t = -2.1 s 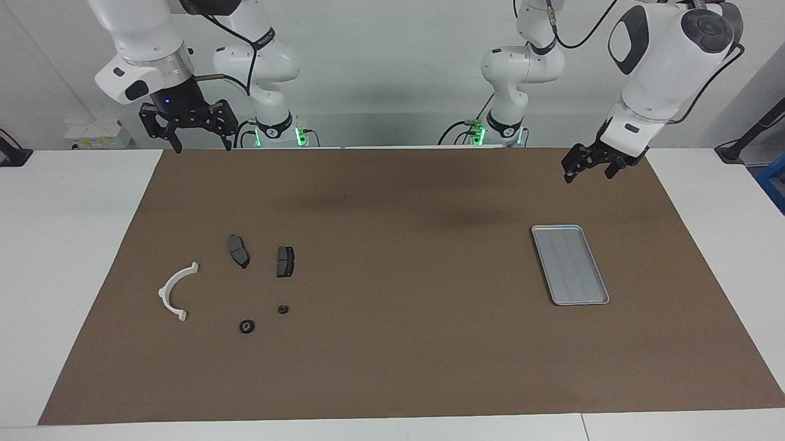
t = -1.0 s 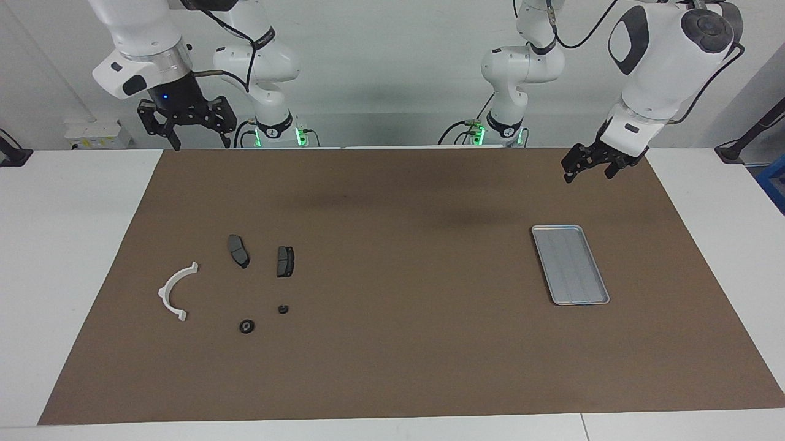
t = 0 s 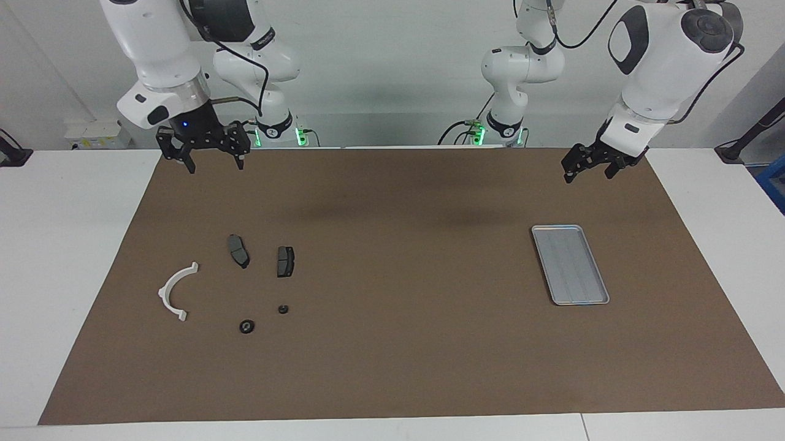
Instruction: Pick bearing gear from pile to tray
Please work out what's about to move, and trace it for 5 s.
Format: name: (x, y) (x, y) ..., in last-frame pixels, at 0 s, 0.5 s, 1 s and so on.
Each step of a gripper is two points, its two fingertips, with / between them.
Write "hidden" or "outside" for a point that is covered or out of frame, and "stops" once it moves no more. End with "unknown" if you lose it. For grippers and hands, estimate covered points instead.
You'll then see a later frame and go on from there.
small black bearing gear: (283, 309) (283, 309) (283, 309) (283, 309) (283, 309) (283, 309) (283, 309) (283, 309) (283, 309) (280, 292) (311, 254)
robot's right gripper: (203, 183)/(247, 181) (238, 241)/(277, 241) (250, 277)/(286, 279) (263, 296)/(297, 299) (261, 303)/(297, 307) (262, 308)/(297, 313) (266, 309)/(294, 314) (271, 309)/(290, 313) (277, 310)/(286, 312) (274, 303)/(282, 305) (291, 250)/(301, 251)

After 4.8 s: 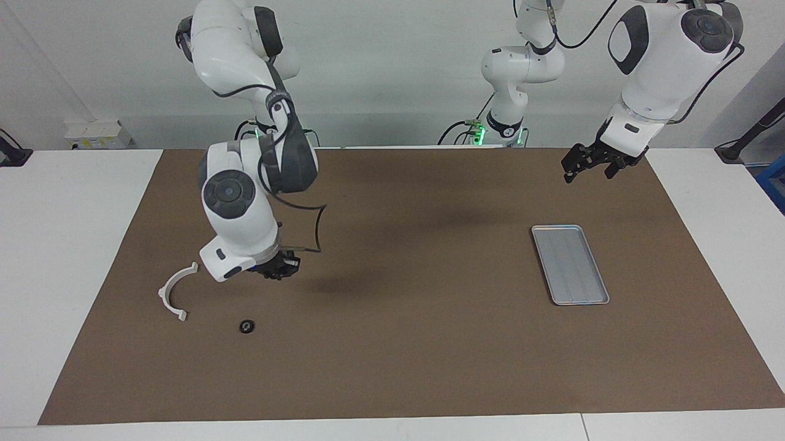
small black bearing gear: (276, 274) (368, 220) (433, 217) (434, 242) (434, 255) stops
robot's left gripper: (570, 179)/(608, 175) (570, 179)/(608, 175) (570, 179)/(608, 175) (570, 179)/(608, 175) (570, 179)/(608, 175) (570, 179)/(608, 175) (564, 179)/(602, 175) (513, 200)/(547, 193) (432, 240)/(463, 229) (419, 260)/(447, 248) (422, 260)/(442, 252)
robot's right gripper: (269, 275)/(279, 276) (364, 219)/(373, 221) (428, 217)/(436, 220) (435, 251)/(442, 255) (433, 257)/(440, 260) (411, 249)/(434, 261) (303, 258)/(341, 269) (219, 295)/(257, 302) (222, 318)/(259, 323) (229, 323)/(265, 327) (231, 324)/(264, 328)

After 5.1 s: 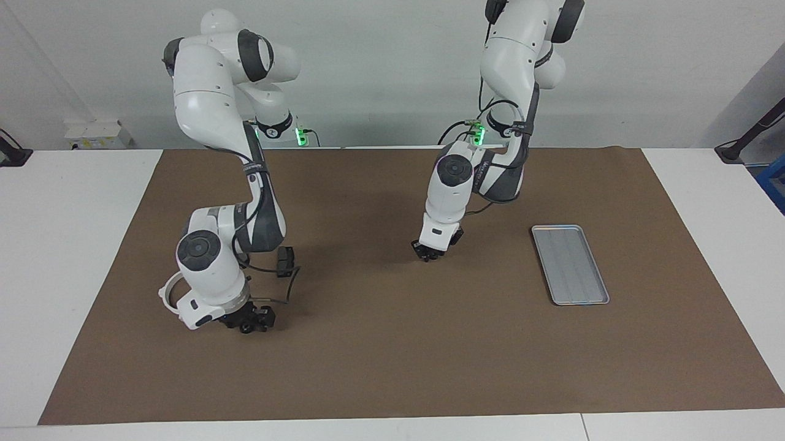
small black bearing gear: (433, 255) (433, 255) hidden (563, 235) (561, 238) stops
larger black bearing gear: (247, 326) (246, 326) (242, 325) (233, 299) (295, 240) (386, 246) (424, 262) stops
robot's left gripper: (425, 260)/(440, 254) (445, 254)/(452, 251) (540, 241)/(549, 240) (563, 237)/(571, 237) (558, 241)/(566, 241) (557, 245)/(565, 245) (548, 244)/(574, 244) (529, 244)/(560, 240) (505, 245)/(536, 239) (463, 251)/(492, 242) (417, 266)/(446, 254)
robot's right gripper: (231, 324)/(263, 328) (233, 327)/(250, 330) (232, 328)/(246, 330) (224, 312)/(238, 313) (309, 226)/(325, 229) (408, 233)/(420, 238) (418, 266)/(429, 271) (415, 266)/(427, 272) (391, 266)/(420, 282) (339, 272)/(373, 285) (293, 279)/(330, 287)

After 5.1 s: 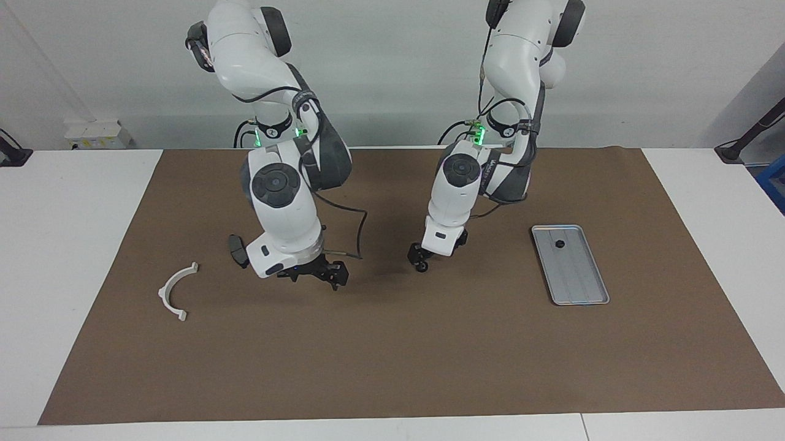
larger black bearing gear: (422, 266) (422, 266) hidden hidden hidden (421, 267) hidden (577, 274) stops
robot's left gripper: (415, 265)/(443, 253) (417, 273)/(445, 259) (415, 283)/(439, 269) (411, 280)/(435, 266) (412, 278)/(431, 267) (421, 273)/(431, 267) (501, 278)/(512, 273) (582, 281)/(593, 278) (569, 281)/(580, 278) (564, 280)/(585, 275) (584, 238)/(616, 230)
robot's right gripper: (287, 281)/(324, 289) (240, 280)/(282, 276) (190, 235)/(236, 228) (184, 170)/(231, 165) (186, 162)/(233, 158) (186, 162)/(232, 158) (186, 161)/(232, 159) (186, 160)/(232, 157) (184, 156)/(231, 154) stops

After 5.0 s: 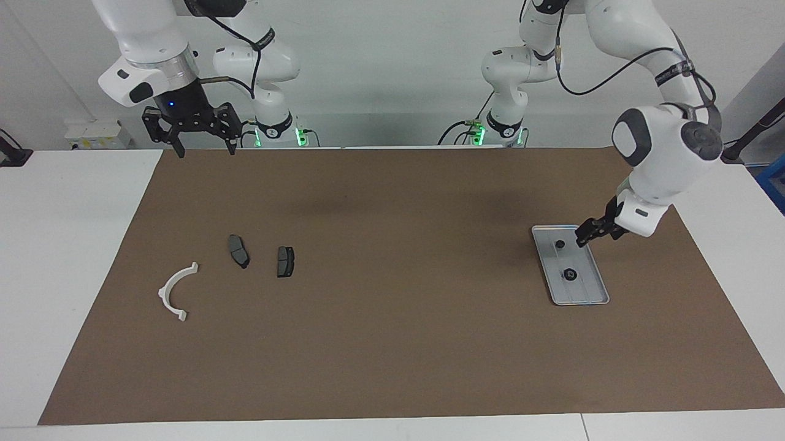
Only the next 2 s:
robot's left gripper: (585, 234)/(617, 227) (591, 192)/(625, 185) (587, 192)/(621, 186) (595, 177)/(630, 171) (585, 175)/(622, 171)

